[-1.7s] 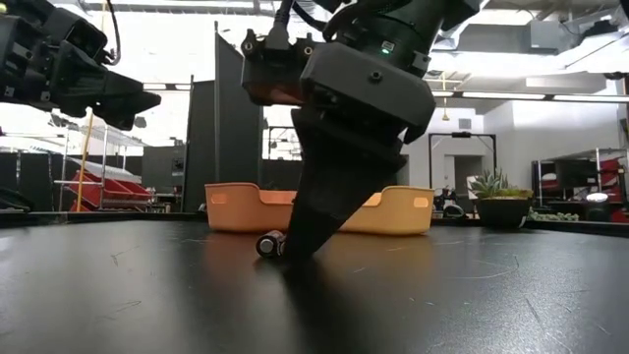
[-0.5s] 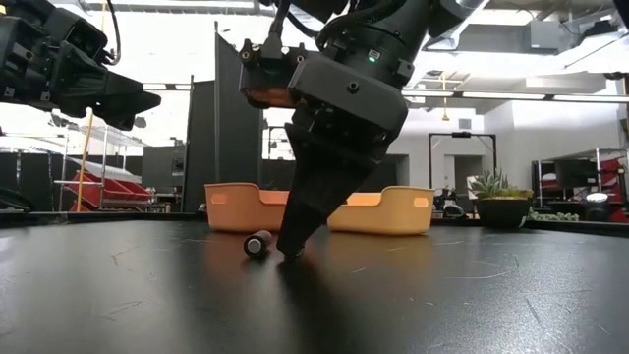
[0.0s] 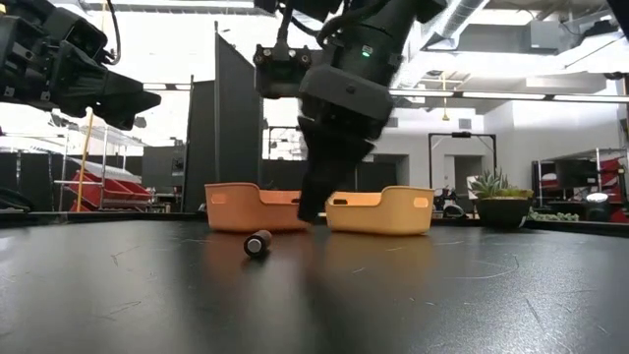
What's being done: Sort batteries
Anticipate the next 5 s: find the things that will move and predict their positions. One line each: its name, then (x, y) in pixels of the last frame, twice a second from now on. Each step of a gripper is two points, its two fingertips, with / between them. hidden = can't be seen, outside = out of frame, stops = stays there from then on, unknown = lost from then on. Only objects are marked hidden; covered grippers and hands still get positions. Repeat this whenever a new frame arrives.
right gripper: (306, 219)/(311, 213) (308, 192)/(314, 188) (310, 165)/(316, 162) (312, 138)/(319, 137) (262, 190)/(274, 185) (246, 229)/(262, 225) (248, 238)/(263, 234) (248, 243)/(261, 237) (245, 248)/(258, 241) (238, 236)/(251, 228) (217, 152)/(229, 150)

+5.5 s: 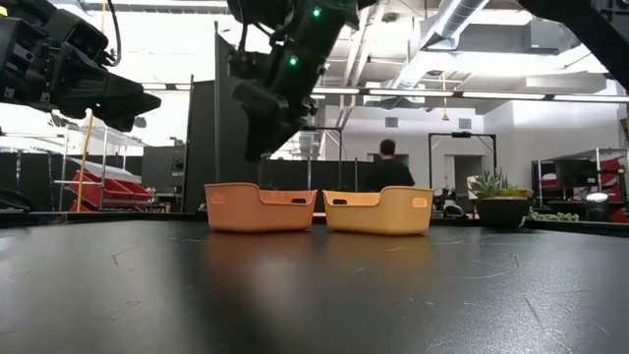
yellow plastic bin: (378, 210) (378, 210) (378, 210) (378, 210) (378, 210) (378, 210) (378, 210) (378, 210) (377, 210) (371, 210) (365, 210)
left gripper: (161, 101)/(157, 103) (161, 101)/(157, 103) (163, 103)/(159, 105) (163, 103)/(159, 105) (164, 104)/(163, 109) (165, 106)/(170, 115) (180, 158)/(178, 161) (190, 174)/(186, 177) (200, 186)/(195, 188) (213, 194)/(209, 193) (218, 187)/(215, 187)
right gripper: (250, 161)/(261, 158) (229, 124)/(248, 121) (230, 86)/(241, 82) (242, 76)/(249, 72) (304, 97)/(311, 94) (404, 139)/(411, 137) (439, 187)/(444, 187) (437, 194)/(442, 194) (426, 201)/(431, 201) (419, 207)/(424, 206) (410, 204)/(415, 202)

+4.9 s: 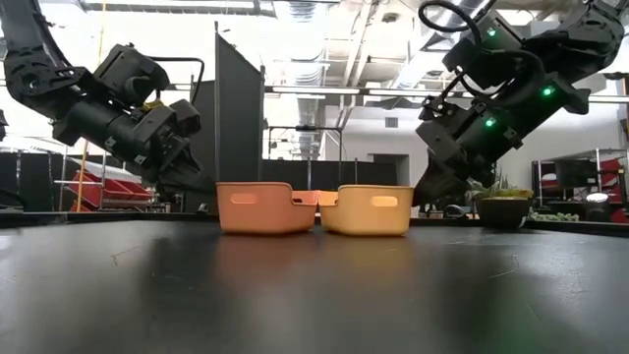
orange plastic bin: (268, 207) (273, 206) (282, 208) (287, 208) stops
left gripper: (217, 188)/(213, 188) (223, 183)/(220, 184) (239, 202)/(235, 201) (239, 214)/(235, 211) (216, 195)/(212, 194) (198, 165)/(193, 165) (186, 117)/(182, 119) (177, 106)/(173, 108) (169, 95)/(165, 97) (166, 91)/(162, 93) (164, 89)/(160, 91)
right gripper: (411, 204)/(416, 202) (408, 205)/(413, 203) (407, 205)/(412, 204) (408, 201)/(413, 203) (410, 191)/(415, 193) (421, 171)/(427, 173) (445, 135)/(451, 136) (460, 128)/(466, 129) (476, 122)/(481, 123) (478, 118)/(484, 119) (478, 114)/(484, 115)

